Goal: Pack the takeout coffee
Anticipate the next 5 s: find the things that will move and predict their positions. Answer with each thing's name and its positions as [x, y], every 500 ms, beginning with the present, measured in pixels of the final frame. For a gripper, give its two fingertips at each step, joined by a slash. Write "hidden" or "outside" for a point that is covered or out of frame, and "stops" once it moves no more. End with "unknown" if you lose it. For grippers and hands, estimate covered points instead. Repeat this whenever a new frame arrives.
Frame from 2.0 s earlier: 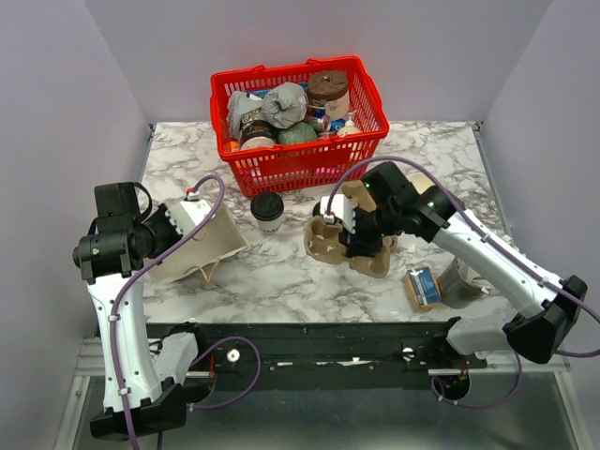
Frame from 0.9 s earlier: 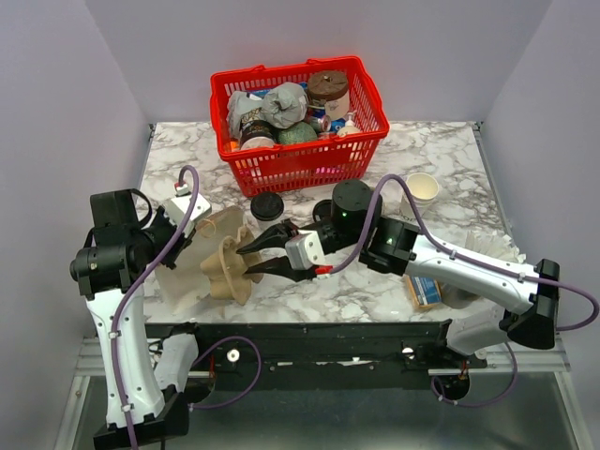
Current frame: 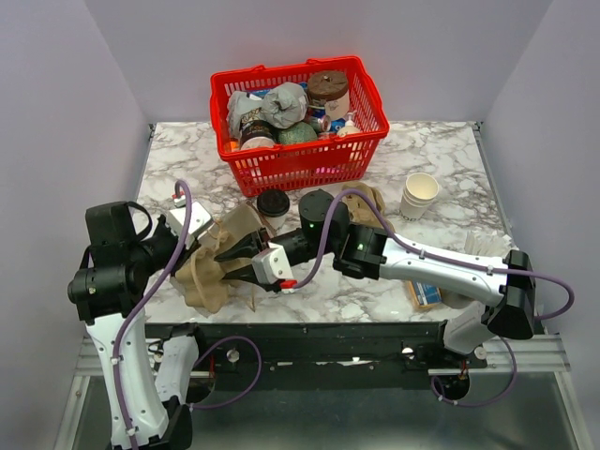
brown paper bag: [217, 253] [225, 261] [230, 263] [233, 264] [237, 263] [238, 261] [240, 259] [248, 258] [254, 255] [255, 253] [260, 248]
cardboard cup carrier: [208, 273] [220, 268] [227, 268] [229, 269] [232, 267] [235, 264] [237, 262] [244, 260] [250, 258] [253, 256] [260, 252]
robot's left gripper: [201, 243]/[201, 243] [207, 245]/[207, 245] [211, 246]/[211, 246] [207, 246]/[207, 246] [190, 233]/[205, 250] [178, 236]/[197, 253] [185, 238]/[192, 243] [199, 237]/[202, 240] [204, 236]/[207, 240] [210, 236]/[210, 236] [210, 220]/[210, 220]
robot's right gripper: [221, 277]/[215, 262] [229, 271]/[222, 257] [241, 276]/[234, 263] [244, 275]/[237, 262] [248, 274]/[241, 261] [251, 270]/[245, 258] [250, 265]/[244, 253] [256, 269]/[250, 257] [260, 256]/[255, 244] [261, 254]/[256, 242] [262, 252]/[257, 239]

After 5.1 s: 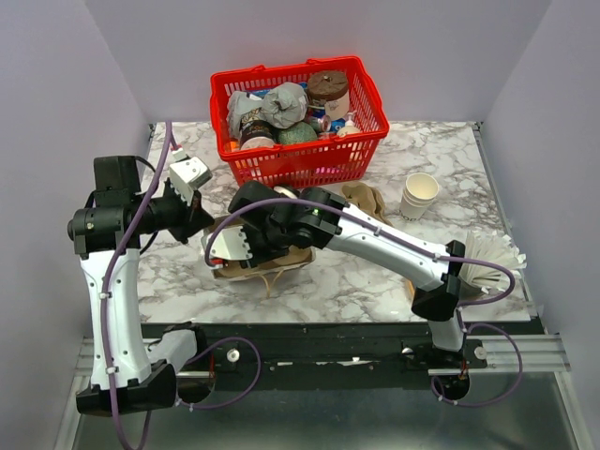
brown paper bag: [262, 247] [266, 246] [273, 260] [279, 263] [286, 266] [293, 267] [296, 265] [298, 263] [298, 263] [296, 262] [292, 253]
cardboard cup carrier: [262, 251] [268, 251] [272, 255] [278, 257] [286, 261] [292, 266] [294, 268] [294, 269] [294, 269] [294, 271] hidden
robot's left gripper: [214, 219]/[214, 219] [233, 222]/[233, 222] [229, 214]/[240, 223] [212, 204]/[229, 215] [210, 204]/[229, 215] [209, 204]/[228, 216] [208, 205]/[227, 217] [224, 196]/[242, 213] [261, 197]/[272, 218] [284, 216]/[286, 222] [284, 220]/[284, 220]
robot's right gripper: [263, 252]/[259, 239] [270, 254]/[266, 241] [272, 253]/[268, 241] [278, 251]/[275, 240] [286, 266]/[282, 255] [292, 273]/[288, 262] [286, 268]/[279, 242] [285, 247]/[282, 216] [307, 209]/[314, 171] [334, 270]/[329, 236] [317, 268]/[315, 259]

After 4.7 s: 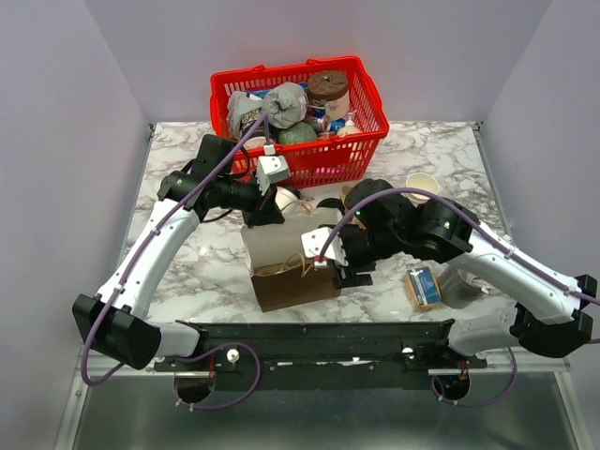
brown paper bag: [293, 261] [291, 246] [289, 232] [288, 229] [291, 233] [293, 238] [291, 240] [277, 250] [258, 265] [225, 253] [189, 225]
cardboard cup carrier: [293, 271] hidden hidden hidden hidden hidden [290, 251] [276, 258] [256, 268] [220, 258] [190, 233]
robot's left gripper: [285, 219]/[285, 219] [283, 221]/[283, 221] [278, 189]/[278, 189] [278, 186]/[278, 186] [263, 173]/[280, 201] [263, 174]/[279, 199] [275, 202]/[275, 202] [252, 222]/[252, 222] [238, 254]/[238, 254] [204, 230]/[204, 230] [156, 207]/[156, 207]
robot's right gripper: [335, 283]/[327, 252] [315, 261]/[315, 261] [313, 232]/[313, 232] [309, 230]/[309, 230] [313, 258]/[307, 213] [315, 245]/[314, 199] [318, 232]/[321, 188] [337, 212]/[352, 172] [339, 217]/[354, 178] [325, 220]/[335, 182] [317, 218]/[327, 181]

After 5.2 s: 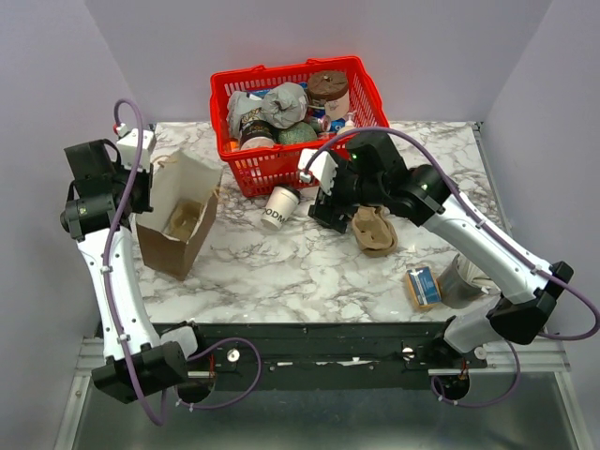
brown paper bag: [178, 216] [163, 206] [152, 212] [144, 210] stops
cardboard cup carrier: [182, 223] [166, 215] hidden hidden hidden hidden hidden hidden hidden hidden hidden
white coffee cup with black lid: [280, 206] [280, 206] [280, 206] [280, 206] [281, 206] [282, 206] [283, 205] [285, 206] [288, 207] [285, 220] [285, 233]
robot's left gripper: [148, 193]/[148, 193] [137, 194]/[146, 195] [105, 184]/[142, 186] [186, 149]/[220, 174] [257, 203]/[280, 225] [270, 203]/[291, 221] [271, 205]/[291, 220] [270, 208]/[291, 221] [274, 214]/[292, 226] [273, 213]/[284, 240] [271, 224]/[273, 253]
robot's right gripper: [316, 220]/[325, 184] [309, 222]/[318, 188] [300, 213]/[311, 181] [320, 167]/[342, 144] [335, 168]/[358, 145] [345, 173]/[369, 150] [349, 173]/[373, 150] [349, 174]/[373, 152] [349, 176]/[373, 153] [359, 220]/[364, 180] [338, 251]/[326, 207]

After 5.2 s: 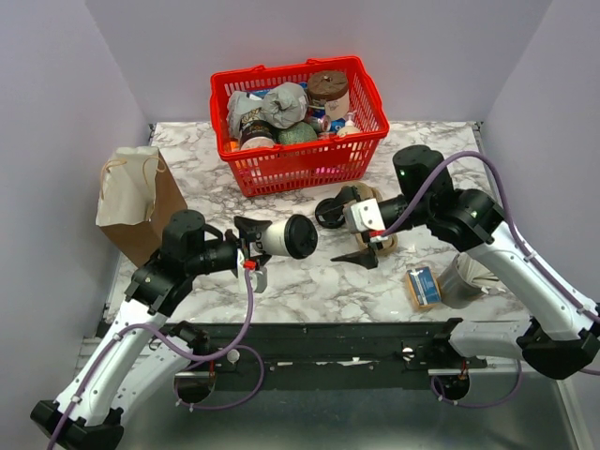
white coffee cup with black lid: [287, 237] [284, 227] [280, 216] [278, 210] [278, 209] [278, 209] [281, 203] [291, 190] [305, 181] [309, 181] [311, 184]
robot's left gripper: [273, 225]/[273, 253] [266, 211]/[270, 238] [262, 203]/[269, 229] [262, 202]/[270, 229] [261, 202]/[270, 228] [261, 202]/[270, 229] [260, 201]/[269, 228] [232, 192]/[252, 226] [102, 126]/[152, 141] [59, 186]/[101, 185] [92, 210]/[120, 207]
robot's right gripper: [331, 258]/[317, 215] [307, 238]/[311, 203] [294, 220]/[305, 192] [293, 221]/[303, 194] [289, 220]/[300, 193] [288, 218]/[299, 192] [288, 215]/[298, 192] [315, 178]/[330, 160] [320, 183]/[334, 163] [324, 188]/[337, 168] [324, 189]/[337, 168]

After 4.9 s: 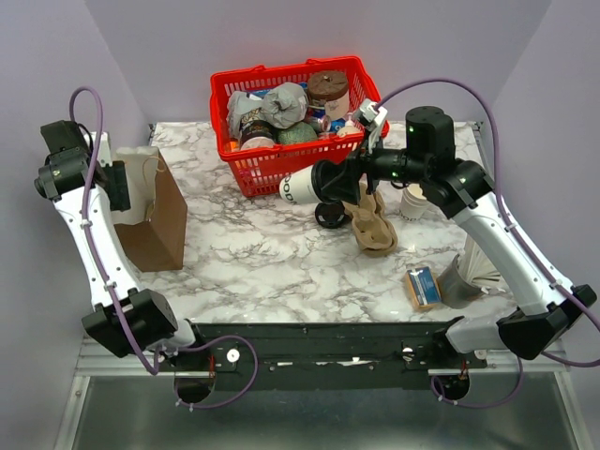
brown paper bag: [147, 210] [147, 210] [169, 205] [228, 234] [246, 240] [263, 237] [266, 225] [268, 224] [277, 230] [285, 236] [285, 239]
cardboard cup carrier: hidden hidden [171, 216] [217, 228] [239, 236] [258, 242] [262, 235] [264, 234] [270, 234] [276, 233] [278, 234]
white coffee cup with black lid: [310, 184] [312, 186] [313, 171] [308, 170] [296, 227] [291, 230] [292, 223] [295, 221] [296, 227] [297, 233] [301, 233]
robot's left gripper: [90, 211]/[120, 208] [103, 198]/[109, 198] [143, 187]/[143, 187] [222, 221]/[222, 221] [244, 220]/[244, 220] [250, 219]/[250, 219] [256, 213]/[256, 213] [251, 187]/[251, 187] [267, 213]/[267, 213] [278, 214]/[278, 214] [282, 222]/[282, 222]
robot's right gripper: [324, 189]/[337, 168] [325, 192]/[338, 170] [329, 181]/[339, 152] [329, 185]/[333, 148] [322, 249]/[309, 212] [313, 247]/[299, 212] [313, 243]/[299, 210] [312, 238]/[300, 204] [309, 247]/[297, 215] [311, 255]/[299, 223] [314, 254]/[304, 223]

